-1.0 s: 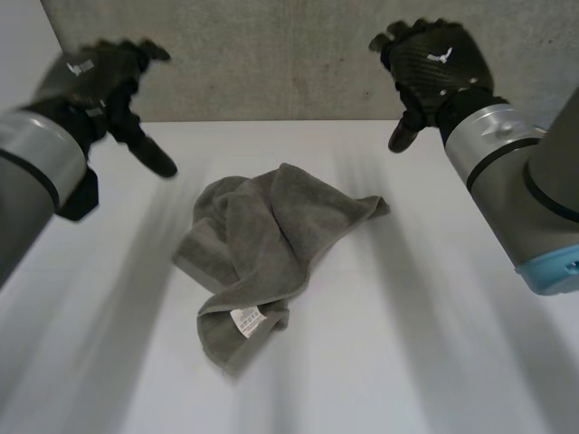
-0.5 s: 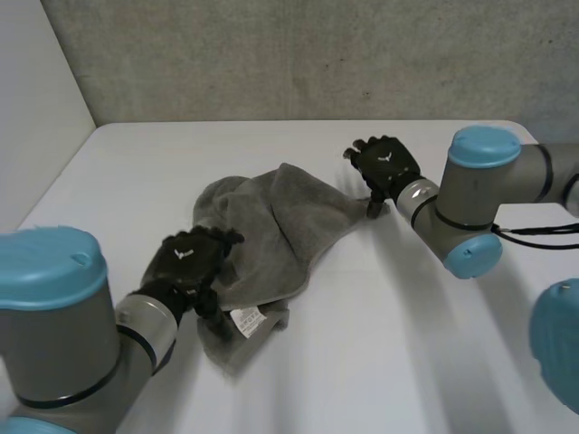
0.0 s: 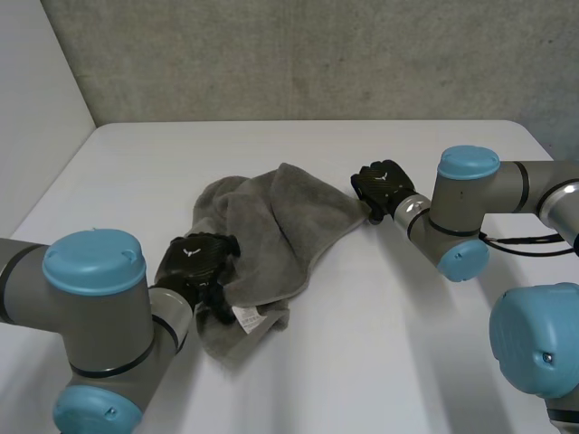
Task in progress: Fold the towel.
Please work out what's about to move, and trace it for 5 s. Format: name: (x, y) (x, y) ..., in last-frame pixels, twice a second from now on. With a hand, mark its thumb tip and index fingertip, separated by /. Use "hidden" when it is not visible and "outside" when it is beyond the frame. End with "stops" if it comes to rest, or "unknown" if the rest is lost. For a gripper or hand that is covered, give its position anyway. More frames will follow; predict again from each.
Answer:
gray towel: (267, 249) (273, 203) (292, 210) (280, 253) hidden (270, 180) (276, 201) (286, 240) (289, 243) (282, 231) (274, 229)
left robot hand: (228, 319)/(237, 253) (170, 207)/(179, 161) (142, 171)/(150, 131) (158, 205)/(169, 184) outside (154, 205)/(164, 181) (124, 246)/(142, 210) (133, 270)/(158, 234) (157, 236)/(182, 200) (160, 203)/(195, 152) (140, 183)/(185, 131)
right robot hand: (375, 220)/(361, 197) (414, 127)/(397, 106) (450, 119)/(429, 103) (417, 195)/(394, 181) outside (384, 204)/(367, 184) (441, 218)/(420, 196) (464, 236)/(436, 214) (430, 210)/(401, 180) (413, 186)/(381, 128) (407, 167)/(374, 97)

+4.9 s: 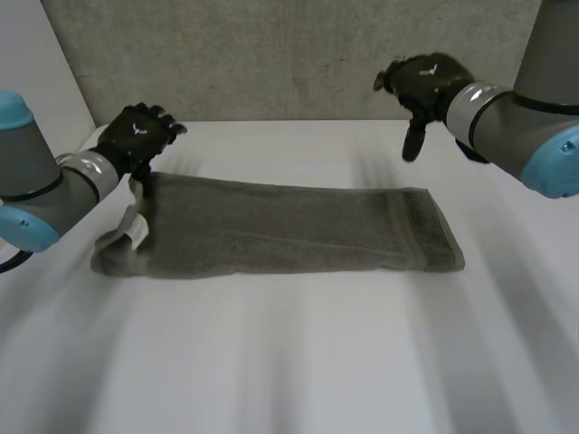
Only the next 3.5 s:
gray towel: (276, 229) (267, 231) (267, 233) (265, 234) (263, 235) (275, 237) (291, 240) (304, 242)
left robot hand: (140, 182)/(185, 130) (141, 187)/(185, 136) (169, 222)/(195, 154) (155, 227)/(188, 164) (141, 231)/(181, 173) (143, 236)/(174, 176) (148, 243)/(167, 177) (153, 248)/(162, 178)
right robot hand: (408, 158)/(376, 87) (404, 202)/(366, 137) (408, 231)/(369, 171) (410, 250)/(370, 189) (411, 269)/(370, 208) (436, 272)/(402, 222) (465, 271)/(441, 235) (489, 270)/(473, 245)

